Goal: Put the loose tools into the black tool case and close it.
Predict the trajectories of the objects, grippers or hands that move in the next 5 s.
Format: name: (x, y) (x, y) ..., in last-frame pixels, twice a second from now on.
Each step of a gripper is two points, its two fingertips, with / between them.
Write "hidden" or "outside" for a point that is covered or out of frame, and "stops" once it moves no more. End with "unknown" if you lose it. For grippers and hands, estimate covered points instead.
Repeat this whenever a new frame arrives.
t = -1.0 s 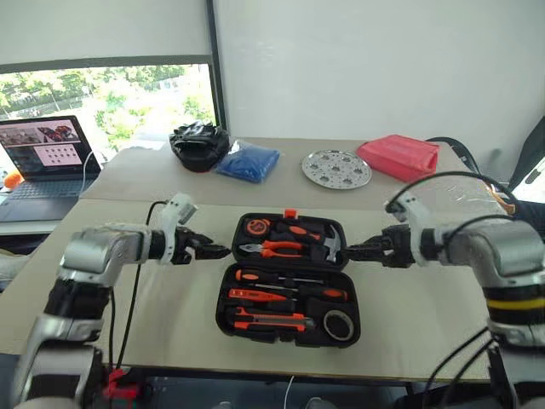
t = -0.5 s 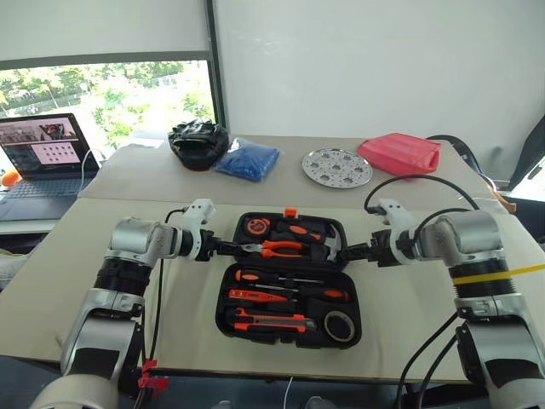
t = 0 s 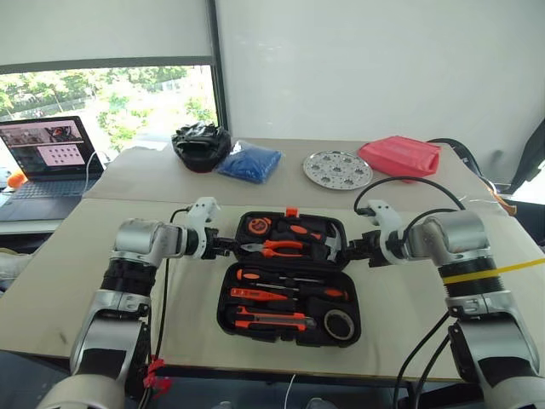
black tool case with orange latch: (289, 280) (286, 270) (288, 284) (290, 300) (285, 313) (284, 316) (285, 297) (292, 283) stops
left gripper: (238, 244)/(238, 248) (227, 240)/(226, 245) (222, 255)/(222, 259) (218, 262)/(223, 287) (187, 277)/(196, 313) (205, 314)/(205, 317) (217, 309)/(217, 312) (220, 311)/(220, 314) (261, 261)/(261, 264) (283, 260)/(283, 264) (295, 260)/(295, 264)
right gripper: (342, 250)/(342, 254) (342, 244)/(342, 247) (352, 262)/(350, 266) (361, 272)/(350, 295) (380, 297)/(377, 326) (358, 333)/(358, 336) (347, 297)/(347, 301) (352, 269)/(352, 273) (346, 338)/(346, 341) (318, 329)/(318, 331) (299, 321)/(299, 324)

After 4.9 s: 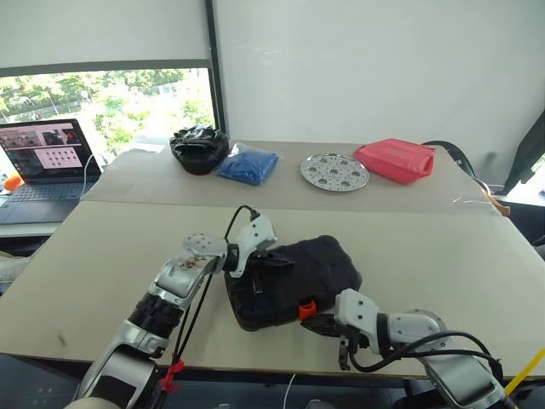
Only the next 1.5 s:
left gripper: (295, 260)/(295, 263) (291, 261)/(291, 265) (247, 255)/(251, 271) (192, 259)/(204, 294)
right gripper: (300, 322)/(300, 325) (297, 318)/(297, 320) (342, 313)/(340, 330) (390, 300)/(381, 343)

